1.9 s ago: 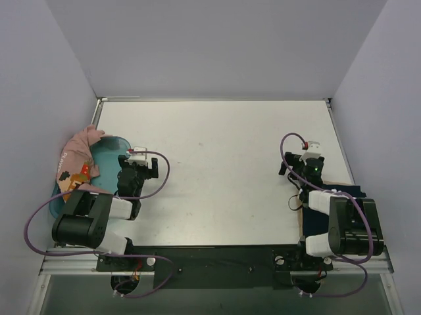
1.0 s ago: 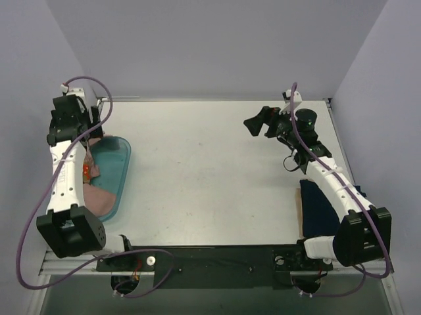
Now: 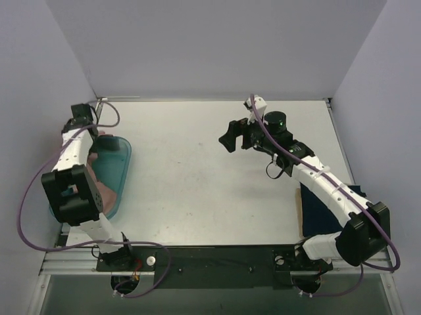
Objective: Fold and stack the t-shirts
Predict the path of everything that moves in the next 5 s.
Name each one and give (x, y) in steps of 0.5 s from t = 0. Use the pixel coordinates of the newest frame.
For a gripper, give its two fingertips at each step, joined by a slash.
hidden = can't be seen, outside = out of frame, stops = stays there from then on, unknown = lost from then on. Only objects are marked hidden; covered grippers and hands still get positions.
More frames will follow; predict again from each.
pink t-shirt: (84, 171) (146, 163) (207, 155) (214, 157) (219, 161) (236, 160) (242, 159) (248, 142) (251, 118) (239, 137) (247, 173)
robot's left gripper: (82, 156)/(82, 156) (142, 77)/(142, 77) (210, 119)/(210, 119) (201, 110)/(216, 116) (160, 123)/(169, 129) (188, 133)/(190, 144) (198, 148)/(196, 160) (199, 155)/(199, 155) (154, 72)/(154, 72) (115, 87)/(115, 87) (137, 118)/(137, 118)
robot's right gripper: (219, 140)/(239, 130) (220, 120)/(240, 114) (246, 144)/(266, 144) (224, 192)/(243, 187) (224, 196)/(225, 196) (281, 168)/(283, 168) (287, 156)/(289, 156) (289, 152)/(290, 153) (340, 91)/(342, 92) (363, 98)/(366, 98) (338, 76)/(340, 77)

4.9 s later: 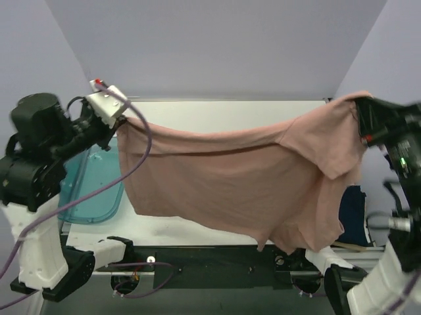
pink t-shirt: (250, 176) (231, 153) (227, 147) (227, 146) (226, 144) (225, 143) (225, 144) (224, 140) (235, 67) (224, 107) (213, 156)
robot's left gripper: (128, 116)/(128, 116) (162, 119)/(165, 121) (158, 104)/(168, 116) (159, 165)/(161, 181) (162, 168)/(163, 173) (153, 122)/(153, 122) (110, 65)/(110, 65) (129, 59)/(129, 59) (131, 30)/(131, 30) (142, 102)/(142, 102) (139, 183)/(139, 183)
robot's right gripper: (357, 90)/(360, 90) (268, 103)/(272, 105) (284, 100)/(301, 108) (271, 188)/(287, 194) (271, 196)/(273, 197) (303, 132)/(305, 132) (349, 111)/(352, 112) (318, 54)/(320, 55) (320, 29)/(322, 30) (293, 126)/(295, 127) (261, 211)/(263, 211)

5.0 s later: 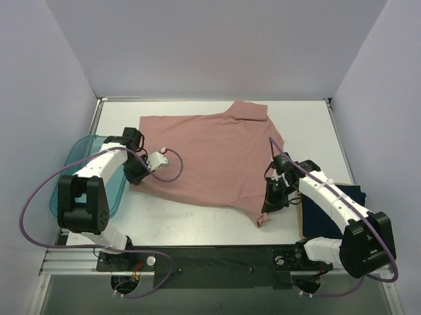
pink t-shirt: (212, 159) (213, 153) (213, 149) stops
robot's left gripper: (138, 184)/(138, 184) (142, 163)/(142, 163) (142, 162)/(142, 162) (139, 156)/(143, 159) (160, 154)/(160, 156) (163, 170)/(164, 170) (162, 167)/(162, 168) (155, 143)/(157, 146) (145, 130)/(148, 134) (143, 147)/(147, 158) (147, 166)/(147, 167)
robot's right gripper: (262, 212)/(264, 212) (263, 169)/(265, 170) (262, 150)/(263, 151) (261, 146)/(262, 147) (259, 146)/(260, 147) (258, 151)/(260, 151) (258, 151)/(260, 151) (258, 150)/(260, 150) (262, 133)/(272, 137) (282, 161)/(295, 166) (282, 177)/(285, 179)

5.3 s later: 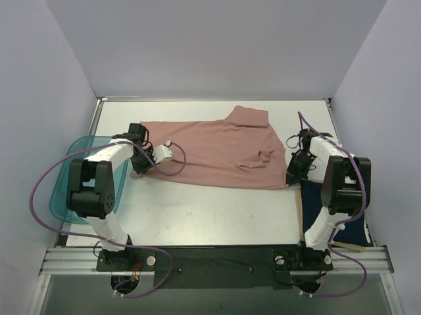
pink t-shirt: (213, 151) (213, 169) stops
robot's left gripper: (145, 172)/(145, 172) (138, 181)/(143, 195) (228, 150)/(230, 164) (254, 168)/(258, 179) (255, 169)/(255, 169) (237, 164)/(237, 164) (233, 161)/(234, 162) (201, 133)/(208, 138) (143, 112)/(152, 121) (146, 120)/(151, 133) (150, 133)/(152, 139)
robot's right gripper: (287, 185)/(288, 186) (287, 196)/(297, 201) (277, 161)/(285, 165) (270, 163)/(277, 169) (269, 166)/(270, 167) (271, 167)/(273, 169) (261, 167)/(263, 167) (269, 152)/(276, 157) (265, 122)/(274, 130) (253, 127)/(254, 128) (256, 125)/(257, 126)

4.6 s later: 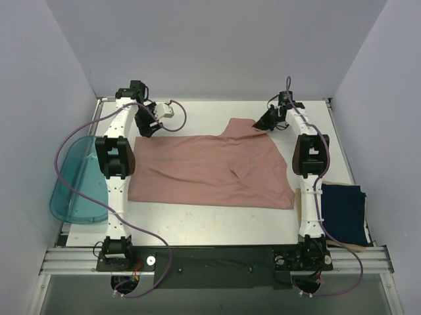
pink t-shirt: (213, 169) (213, 168) (211, 174) (210, 179) (210, 181) (210, 181) stops
robot's left gripper: (147, 125)/(151, 137) (151, 138)/(151, 138) (146, 142)/(146, 142) (142, 168)/(142, 168) (142, 153)/(142, 153) (142, 150)/(142, 150) (142, 166)/(142, 172) (155, 157)/(155, 157) (153, 176)/(153, 178) (152, 185)/(152, 187) (193, 146)/(193, 152)
robot's right gripper: (253, 127)/(254, 128) (257, 122)/(258, 123) (263, 141)/(265, 142) (266, 182)/(267, 183) (268, 178)/(269, 179) (265, 188)/(266, 189) (264, 196)/(266, 197) (264, 196)/(266, 196) (265, 194)/(267, 195) (265, 197)/(267, 198) (264, 199)/(265, 200)

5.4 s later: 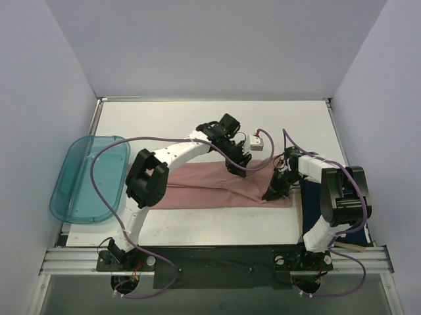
pink t-shirt: (210, 184) (210, 184) (210, 185) (210, 185) (210, 186) (210, 186) (212, 181) (215, 172) (216, 167) (224, 168) (232, 160)
robot's left gripper: (245, 170)/(246, 176) (250, 178)/(250, 183) (250, 185)/(250, 185) (248, 172)/(248, 172) (240, 162)/(240, 162) (237, 158)/(241, 163) (194, 147)/(196, 149) (160, 166)/(162, 167) (155, 186)/(157, 188) (161, 190)/(164, 195) (164, 187)/(164, 197)
robot's right gripper: (262, 200)/(264, 201) (262, 200)/(263, 201) (265, 202)/(266, 203) (268, 191)/(270, 191) (267, 175)/(268, 176) (271, 171)/(278, 175) (270, 166)/(271, 167) (261, 121)/(262, 123) (278, 125)/(279, 127) (270, 137)/(272, 139) (267, 109)/(269, 118)

